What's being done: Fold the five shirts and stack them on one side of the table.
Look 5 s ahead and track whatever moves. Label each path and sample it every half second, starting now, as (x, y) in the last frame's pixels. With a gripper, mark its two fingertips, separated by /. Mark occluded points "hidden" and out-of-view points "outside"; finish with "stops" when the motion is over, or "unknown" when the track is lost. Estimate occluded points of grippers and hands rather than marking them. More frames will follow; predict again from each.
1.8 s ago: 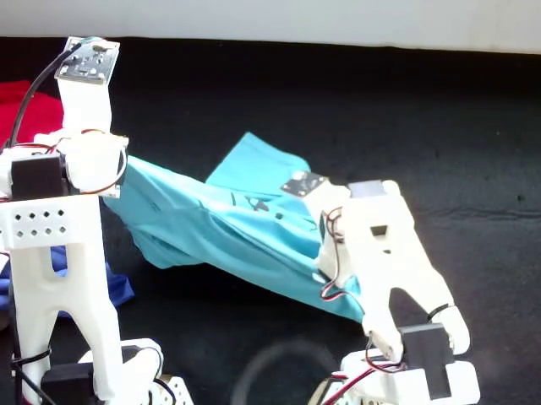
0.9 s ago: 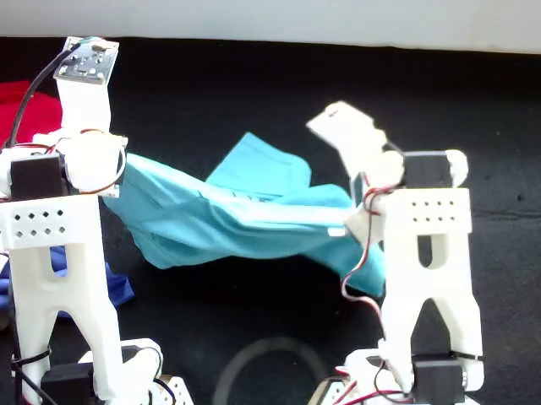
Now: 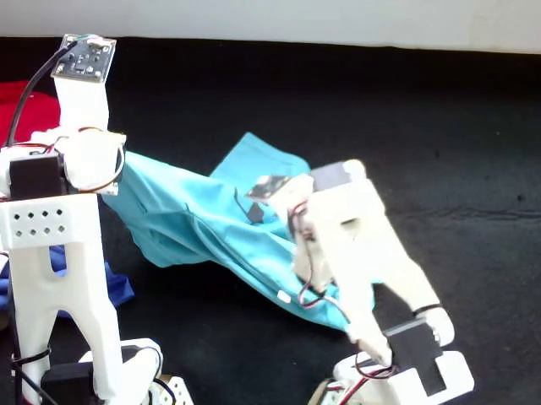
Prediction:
turquoise printed T-shirt: (252, 230) (252, 230) (252, 230) (251, 229) (250, 227) (250, 226) (249, 224) (250, 228) (247, 202) (236, 142) (232, 148)
left gripper: (104, 170)/(99, 166) (104, 170)/(99, 166) (104, 170)/(99, 166) (104, 170)/(99, 166) (104, 170)/(99, 166) (104, 170)/(99, 166) (104, 170)/(99, 166) (104, 170)/(99, 166) (85, 123)/(79, 118) (14, 35)/(8, 30) outside
right gripper: (306, 278)/(323, 262) (292, 296)/(310, 281) (293, 296)/(302, 289) (293, 287)/(298, 283) (289, 274)/(294, 270) (288, 270)/(293, 266) (285, 259)/(290, 255) (285, 269)/(290, 265) (347, 201)/(353, 196) (437, 122)/(443, 117) (534, 100)/(539, 95)

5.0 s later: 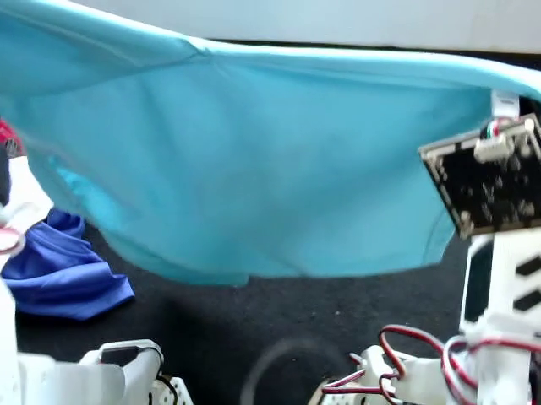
turquoise printed T-shirt: (232, 148) (240, 195) (251, 231) (265, 210) (269, 180) (269, 178) (268, 197) (267, 216) (267, 228) stops
left gripper: outside outside (81, 75)/(75, 69) (153, 58)/(147, 52) (166, 34)/(160, 29) (163, 64)/(157, 59) (159, 148)/(154, 144) (155, 232)/(150, 228) (156, 285)/(148, 278) (164, 292)/(149, 276) (143, 267)/(124, 255)
right gripper: (534, 100)/(539, 95) (477, 146)/(483, 141) (424, 178)/(430, 173) (398, 141)/(404, 136) (391, 96)/(396, 92) (387, 102)/(392, 98) (390, 152)/(395, 148) (392, 201)/(397, 198) (395, 231)/(400, 227) (399, 230)/(404, 226) (392, 212)/(404, 205)

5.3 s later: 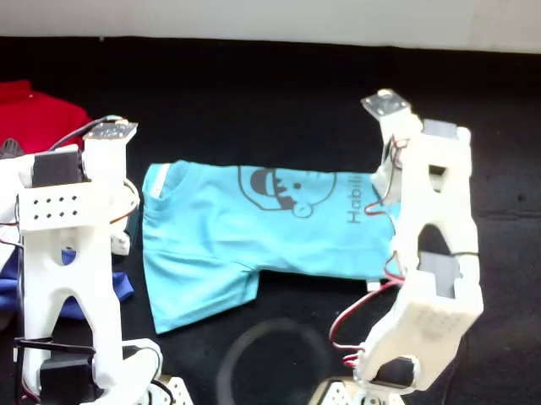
turquoise printed T-shirt: (265, 231) (265, 231) (265, 231) (265, 231) (266, 231) (266, 231) (268, 230) (271, 225) (275, 220) stops
left gripper: (125, 246)/(106, 240) (122, 243)/(102, 239) (17, 241)/(4, 239) outside outside outside outside outside outside outside outside
right gripper: (386, 199)/(403, 190) (380, 179)/(397, 170) (330, 186)/(347, 175) (248, 264)/(255, 247) (183, 324)/(184, 304) (191, 308)/(192, 296) (200, 288)/(202, 283) (213, 251)/(217, 246) (226, 213)/(231, 209) (207, 202)/(219, 192) (207, 204)/(220, 193)

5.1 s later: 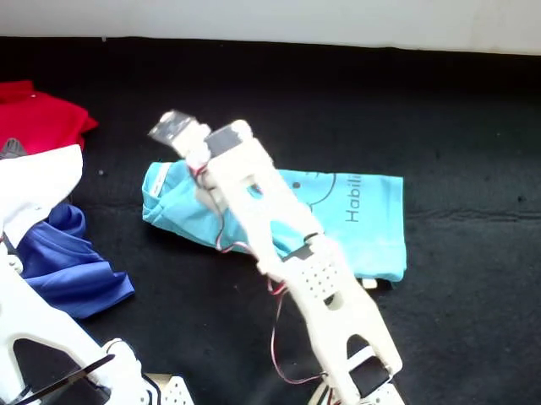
turquoise printed T-shirt: (276, 219) (276, 219) (276, 219) (276, 219) (276, 218) (278, 218) (302, 222) (333, 227) (341, 227) (315, 221) (296, 217)
right gripper: (208, 205)/(221, 193) (205, 206)/(218, 194) (268, 201)/(284, 193) (332, 197)/(349, 191) (373, 215)/(392, 213) (381, 229)/(396, 228) (409, 233)/(420, 231) (442, 233)/(449, 232) (427, 222)/(433, 220) (342, 194)/(347, 191) (295, 186)/(300, 183)

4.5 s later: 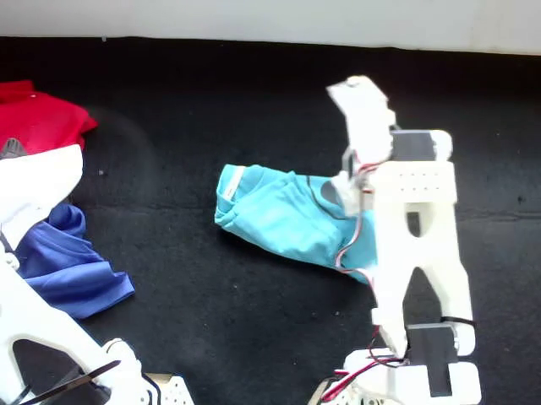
turquoise printed T-shirt: (315, 221) (296, 217) (290, 215) (290, 215) (290, 215) (290, 214) (289, 212) (287, 211) stops
right gripper: (342, 194)/(347, 191) (295, 186)/(300, 183) (259, 183)/(264, 180) (252, 188)/(257, 185) (250, 194)/(256, 191) (249, 200)/(255, 197) (233, 223)/(240, 219) (227, 228)/(236, 223) (226, 229)/(236, 222) (224, 230)/(236, 220) (236, 220)/(249, 210)

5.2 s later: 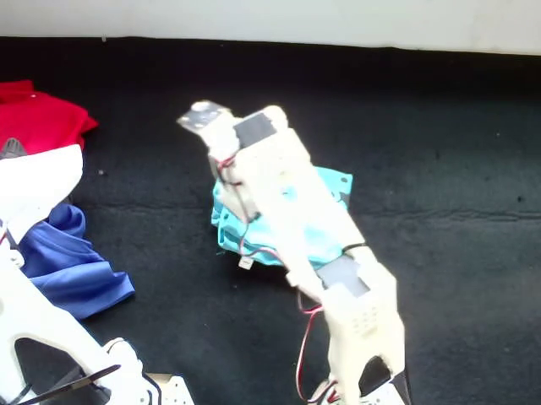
turquoise printed T-shirt: (283, 212) (283, 212) (283, 213) (285, 215) (288, 220) (292, 226) (324, 232) (357, 227) (362, 218) stops
right gripper: (243, 214)/(256, 204) (231, 236)/(245, 225) (266, 222)/(282, 215) (312, 217)/(329, 215) (317, 225)/(330, 223) (322, 232)/(330, 231) (358, 226)/(364, 223) (394, 209)/(399, 206) (388, 195)/(399, 191) (353, 194)/(370, 188) (311, 208)/(328, 204)

